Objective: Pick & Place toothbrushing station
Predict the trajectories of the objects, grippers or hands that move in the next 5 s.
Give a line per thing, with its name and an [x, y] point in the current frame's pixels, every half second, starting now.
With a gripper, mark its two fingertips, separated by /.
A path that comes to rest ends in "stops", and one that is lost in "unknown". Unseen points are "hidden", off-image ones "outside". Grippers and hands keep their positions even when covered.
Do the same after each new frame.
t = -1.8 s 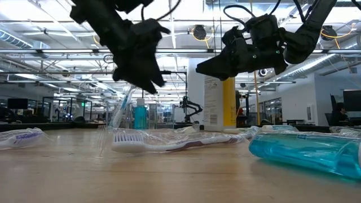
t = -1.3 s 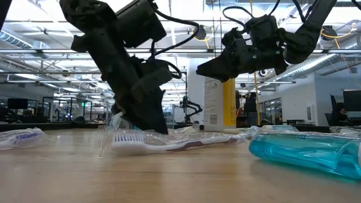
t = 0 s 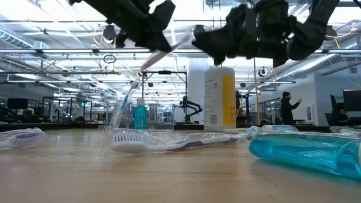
wrapped orange toothbrush: [164, 52] [175, 39] [182, 45] [185, 43] [186, 50] [187, 57] [187, 48] [173, 60] [166, 80] [169, 92] [171, 97]
robot's left gripper: [170, 49]/[170, 49] [181, 36]/[181, 36] [189, 38]/[190, 38] [187, 39]/[190, 38] [187, 42]/[190, 41] [186, 49]/[193, 48] [152, 32]/[160, 29] [144, 28]/[151, 26] [136, 41]/[143, 40] [135, 48]/[141, 43] [89, 67]/[100, 58]
robot's right gripper: [195, 36]/[193, 42] [192, 30]/[193, 38] [192, 28]/[193, 35] [192, 32]/[192, 32] [191, 36]/[191, 37] [191, 38]/[191, 39] [194, 52]/[194, 52] [172, 45]/[172, 45] [168, 77]/[169, 77] [171, 91]/[175, 91] [177, 81]/[183, 81]

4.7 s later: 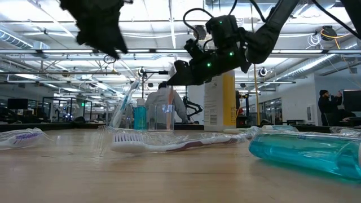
robot's left gripper: [121, 59]/[128, 53] [71, 67]/[86, 55] outside outside outside outside outside outside outside outside outside
robot's right gripper: [170, 83]/[176, 83] [180, 67]/[186, 68] [180, 54]/[186, 55] [180, 53]/[185, 54] [180, 53]/[185, 54] [179, 51]/[185, 53] [179, 49]/[185, 51] stops

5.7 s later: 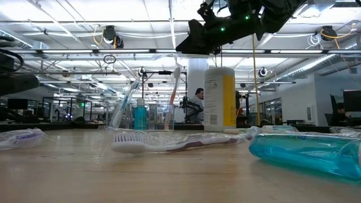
wrapped blue toothbrush: hidden [25, 122] [65, 91] [103, 61] [122, 62] [131, 34] [128, 61] [125, 80] [123, 98] [123, 103] [124, 103]
robot's left gripper: outside [21, 127]/[24, 127] [85, 74]/[85, 74] [106, 50]/[106, 50] [123, 53]/[123, 53] [141, 26]/[141, 26] [137, 52]/[137, 52] [129, 77]/[129, 77] [126, 93]/[126, 93] [125, 96]/[127, 96] [124, 91]/[130, 90]
robot's right gripper: [179, 50]/[185, 52] [180, 52]/[185, 54] [182, 64]/[186, 65] [186, 71]/[189, 72] [186, 71]/[188, 71] [185, 70]/[187, 69] [184, 68]/[186, 67] [183, 67]/[186, 67] [184, 68]/[186, 67] [184, 68]/[186, 67] [212, 70]/[214, 66]

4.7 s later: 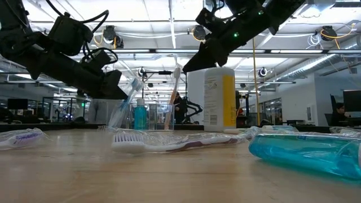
small blue mouthwash bottle: [280, 130] [280, 130] [280, 130] [280, 130] [280, 130] [280, 130] [285, 130] [266, 111] [228, 80] [195, 59] [191, 51]
robot's left gripper: [124, 97]/[128, 97] [124, 83]/[130, 82] [125, 57]/[131, 52] [125, 61]/[130, 57] [125, 63]/[130, 57] [124, 63]/[130, 57] [124, 63]/[130, 57] [124, 64]/[130, 58] [124, 64]/[130, 58] [129, 59]/[133, 52] [150, 29]/[147, 18]
robot's right gripper: [185, 69]/[187, 67] [228, 74]/[230, 70] [248, 93]/[248, 87] [249, 95]/[250, 88] [266, 104]/[264, 101] [272, 126]/[268, 123] [279, 135]/[276, 133] [272, 133]/[270, 132] [224, 85]/[223, 87] [188, 32]/[185, 35] [184, 26]/[182, 31]

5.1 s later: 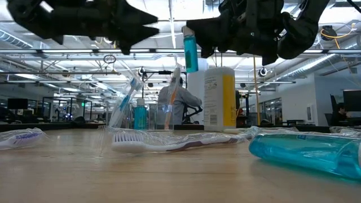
small blue mouthwash bottle: [191, 49] [198, 34] [198, 34] [198, 33] [198, 34] [194, 42] [186, 48] [185, 34] [188, 25] [188, 21] [188, 21]
robot's left gripper: [158, 30]/[157, 19] [197, 41]/[194, 30] [200, 33]/[195, 22] [199, 32]/[196, 26] [199, 33]/[196, 26] [198, 46]/[197, 40] [181, 52]/[183, 48] [185, 35]/[188, 30] [188, 25]/[191, 19] [188, 23]/[191, 17] [188, 22]/[191, 15]
robot's right gripper: [186, 23]/[183, 28] [195, 5]/[189, 11] [195, 4]/[190, 10] [195, 5]/[189, 11] [195, 5]/[187, 14] outside/[197, 1] [217, 7]/[210, 15] [202, 38]/[200, 45] [194, 38]/[193, 46] [193, 31]/[192, 38] [189, 33]/[189, 39]

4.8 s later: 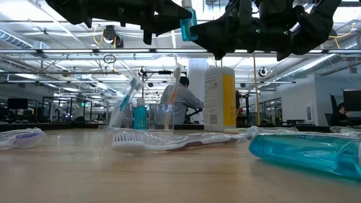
small blue mouthwash bottle: [188, 20] [188, 23] [188, 28] [187, 43] [188, 50] [189, 57] [189, 63] [181, 70] [160, 77] [144, 87] [142, 103]
robot's left gripper: [188, 22]/[191, 15] [188, 24]/[191, 17] [188, 27]/[190, 21] [184, 42]/[189, 34] [182, 52]/[187, 44] [186, 45]/[188, 39] [186, 45]/[188, 41] [183, 53]/[185, 49] [156, 58]/[160, 55] [144, 73]/[149, 72] [144, 92]/[148, 91]
robot's right gripper: [190, 30]/[189, 37] [189, 37]/[189, 41] [189, 41]/[189, 45] [192, 61]/[192, 64] [195, 72]/[195, 74] [195, 72]/[195, 74] [195, 72]/[195, 74] [195, 72]/[195, 75] [197, 76]/[196, 79] stops

